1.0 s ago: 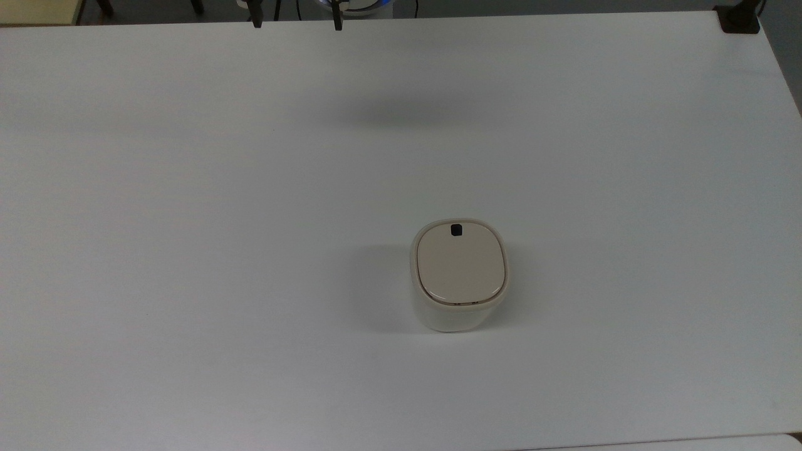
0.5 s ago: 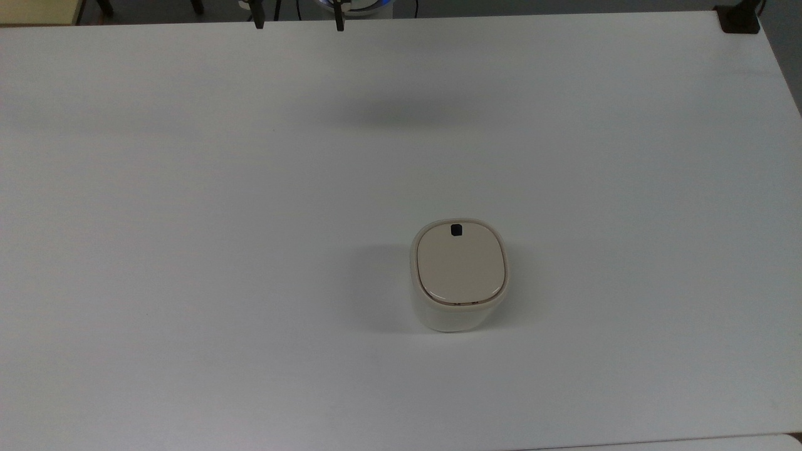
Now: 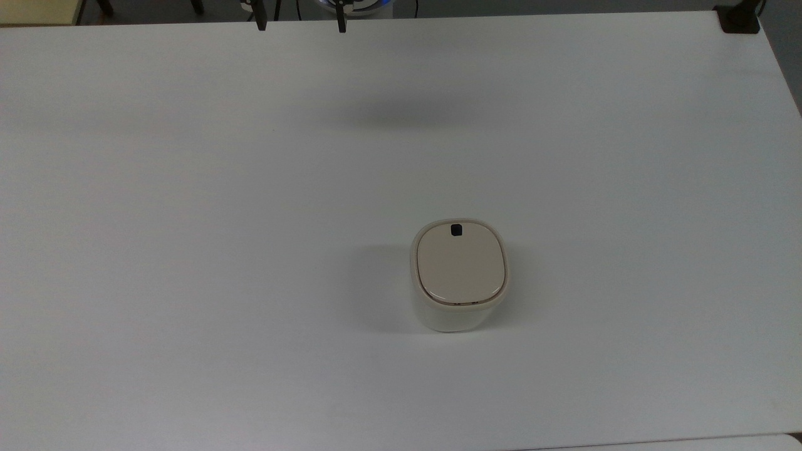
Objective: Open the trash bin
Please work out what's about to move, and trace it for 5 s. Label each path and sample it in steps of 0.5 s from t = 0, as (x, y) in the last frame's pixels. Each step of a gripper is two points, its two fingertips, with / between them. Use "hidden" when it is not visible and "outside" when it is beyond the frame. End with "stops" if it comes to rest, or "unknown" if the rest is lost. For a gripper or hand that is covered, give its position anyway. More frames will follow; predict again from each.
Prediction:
beige trash bin lid: (461, 263) (461, 263) (461, 263) (461, 263) (461, 263) (461, 263) (461, 263) (465, 270) (469, 280) stops
gripper: (269, 30)/(340, 32) (302, 62)/(371, 58) (381, 134)/(405, 133) (435, 197)/(435, 197) (460, 231)/(460, 231) (461, 243)/(461, 243) (461, 242)/(462, 243) (461, 241)/(462, 241) (424, 158)/(430, 159) (361, 57)/(418, 71) outside/(370, 13)

